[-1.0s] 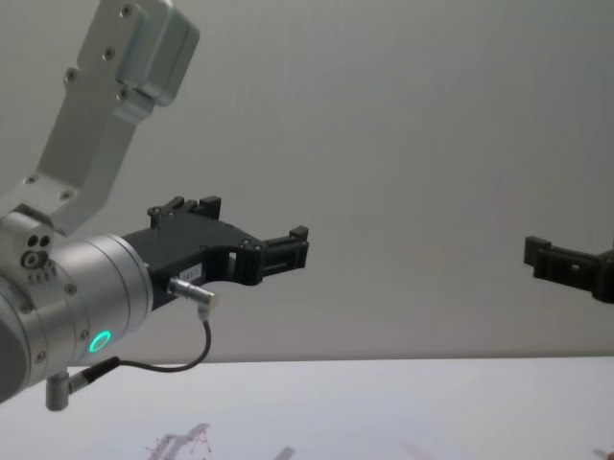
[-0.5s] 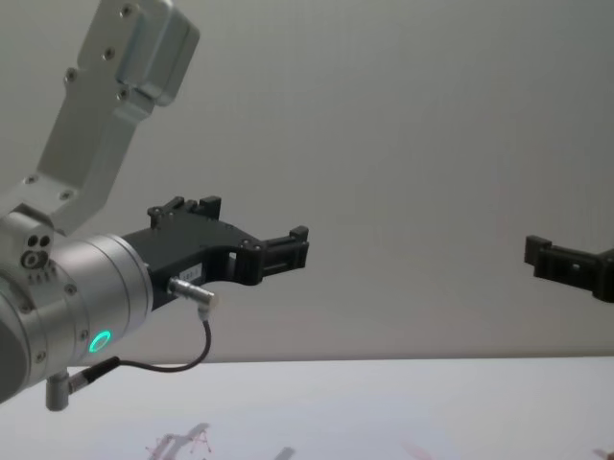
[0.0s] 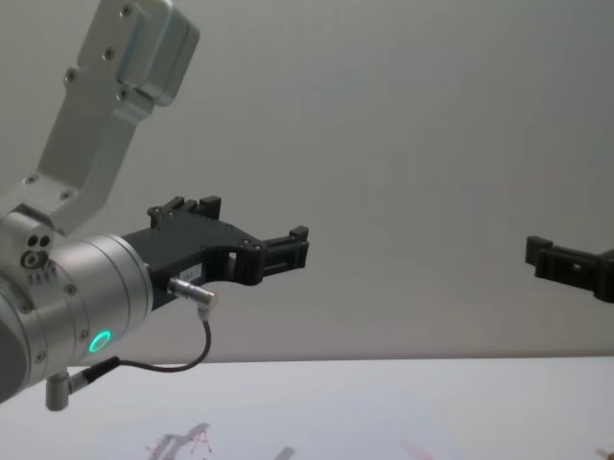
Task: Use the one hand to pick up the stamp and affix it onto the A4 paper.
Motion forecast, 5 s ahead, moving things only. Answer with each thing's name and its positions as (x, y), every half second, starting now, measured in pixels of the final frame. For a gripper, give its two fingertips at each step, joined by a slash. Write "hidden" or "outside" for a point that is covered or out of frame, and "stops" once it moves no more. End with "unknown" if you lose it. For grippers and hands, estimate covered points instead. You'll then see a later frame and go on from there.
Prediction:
wooden stamp: (611, 457) (611, 457) (611, 457) (611, 457) (611, 457) (611, 457) (611, 457) (611, 451) (595, 379) (501, 360) (433, 421)
right gripper: (534, 250)/(612, 227) outside outside outside outside outside outside outside (591, 375)/(611, 360) (496, 355)/(517, 342) (426, 417)/(444, 403)

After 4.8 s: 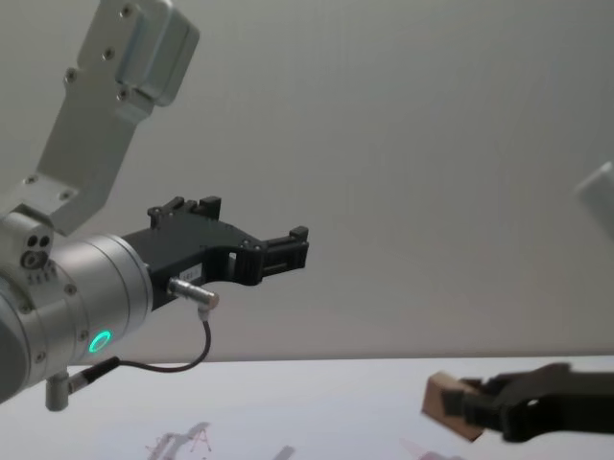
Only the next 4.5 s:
wooden stamp: (454, 406) (401, 442) (404, 443) (474, 417) (544, 391) (600, 370) hidden hidden hidden hidden
right gripper: (449, 402)/(466, 389) (392, 440)/(410, 425) (394, 442)/(412, 425) (468, 414)/(484, 398) (542, 386)/(556, 371) (602, 364)/(612, 350) outside outside outside outside

